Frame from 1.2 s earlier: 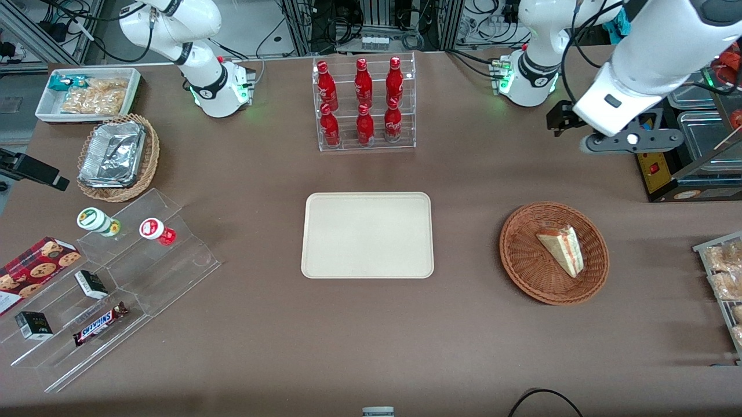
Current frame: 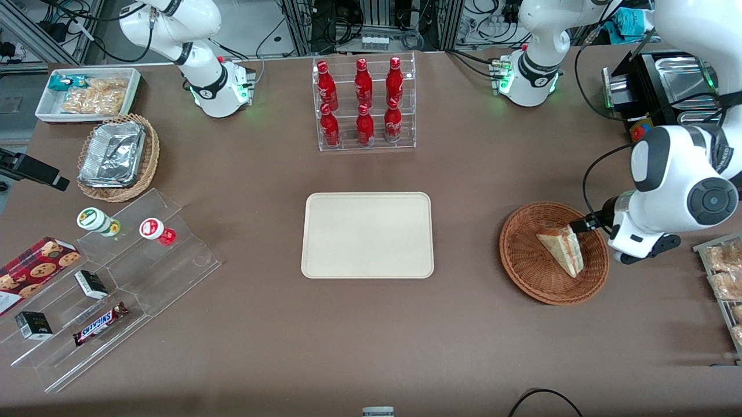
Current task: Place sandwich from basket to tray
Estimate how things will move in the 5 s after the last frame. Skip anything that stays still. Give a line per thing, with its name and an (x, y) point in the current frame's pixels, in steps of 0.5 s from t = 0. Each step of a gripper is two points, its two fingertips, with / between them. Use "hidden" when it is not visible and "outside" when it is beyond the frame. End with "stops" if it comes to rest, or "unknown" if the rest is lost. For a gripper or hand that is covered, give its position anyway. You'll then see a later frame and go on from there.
wedge sandwich: (562, 249) (562, 249) (562, 249) (562, 249) (561, 248) (539, 243) (480, 236) (420, 229) (381, 227) (369, 233) (369, 233)
gripper: (575, 223)/(608, 211) (568, 231)/(599, 216) (565, 237)/(591, 220) (559, 246)/(582, 226) (550, 252)/(568, 236) (550, 234)/(556, 230) (449, 191)/(454, 191) (405, 195)/(410, 195) (369, 210)/(375, 209) (357, 220)/(383, 217) (430, 216)/(469, 206)

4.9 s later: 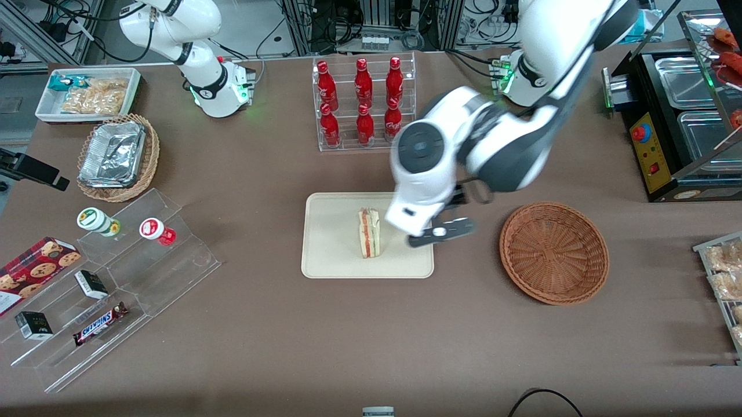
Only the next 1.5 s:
gripper: (414, 219)/(451, 209) (523, 195)/(567, 188) (579, 166)/(625, 162) (573, 162)/(620, 160)

